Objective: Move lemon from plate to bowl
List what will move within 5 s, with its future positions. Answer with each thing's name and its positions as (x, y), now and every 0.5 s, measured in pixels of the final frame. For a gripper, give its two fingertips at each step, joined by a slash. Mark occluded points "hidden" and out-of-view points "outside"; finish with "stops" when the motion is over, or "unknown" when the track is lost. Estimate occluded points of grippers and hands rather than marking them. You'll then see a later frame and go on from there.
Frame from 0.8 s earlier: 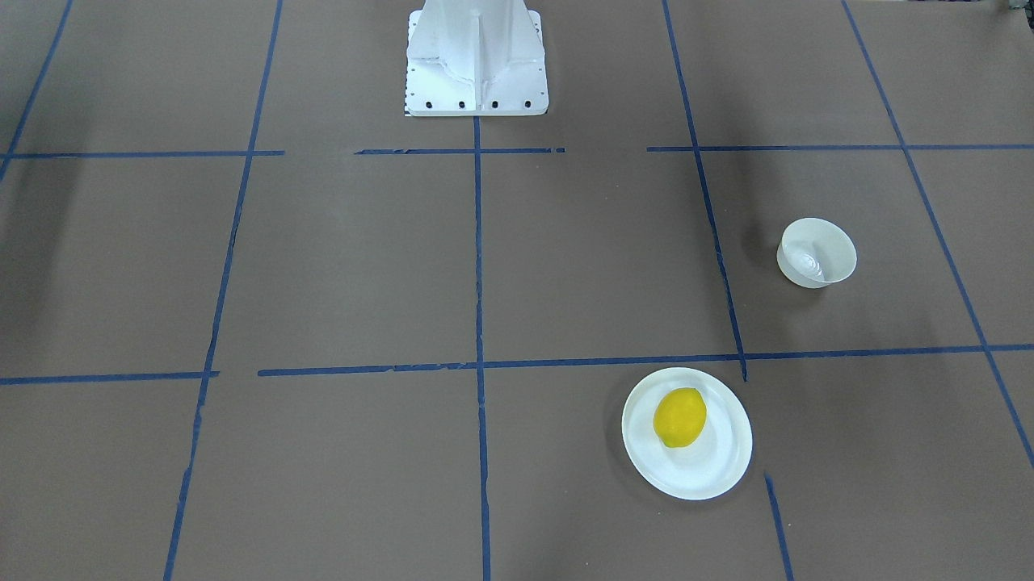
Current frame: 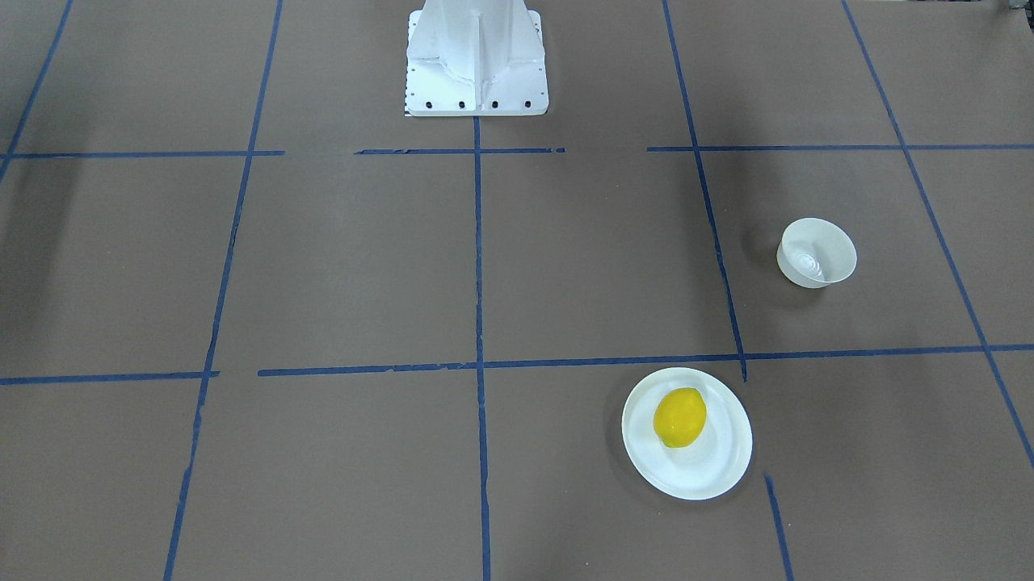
yellow lemon: (680, 416) (680, 416) (680, 416) (680, 416) (680, 416) (680, 416) (680, 416) (680, 416) (683, 421) (712, 416) (758, 402)
black robot gripper: outside outside outside (873, 362)/(949, 375) (779, 382)/(842, 397) (695, 401)/(745, 417) (679, 404)/(727, 422) (663, 407)/(710, 428) (662, 411)/(706, 430) (690, 404)/(735, 422) (734, 389)/(782, 405)

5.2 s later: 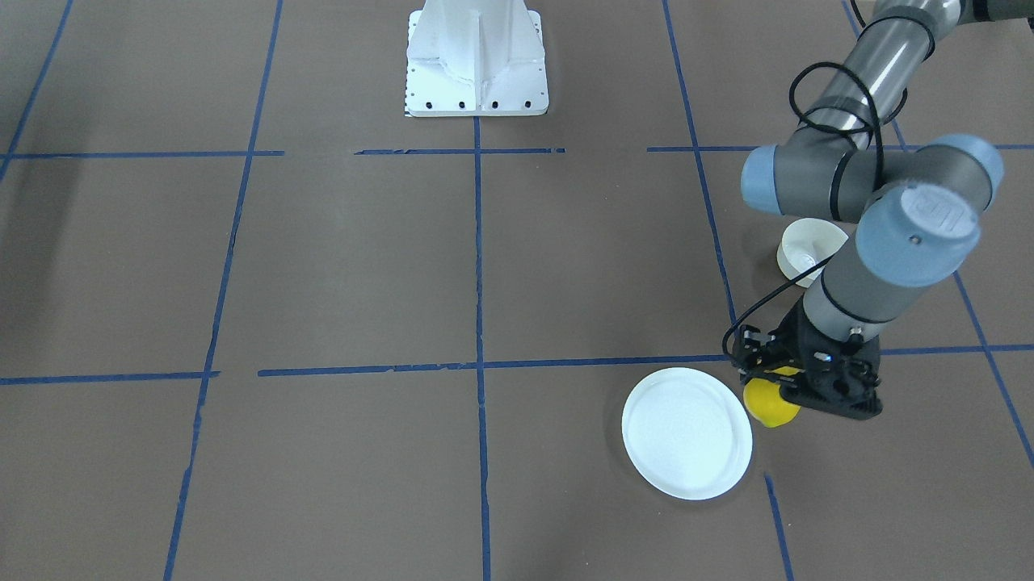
yellow lemon: (772, 397) (817, 320) (861, 244) (859, 224) (833, 239) (822, 242) (811, 245) stops
black robot gripper: (748, 384)/(796, 400) (792, 310)/(841, 317) (835, 236)/(886, 234) (834, 217)/(884, 212) (810, 232)/(859, 228) (800, 234)/(850, 232) (791, 237)/(841, 236) outside outside outside outside

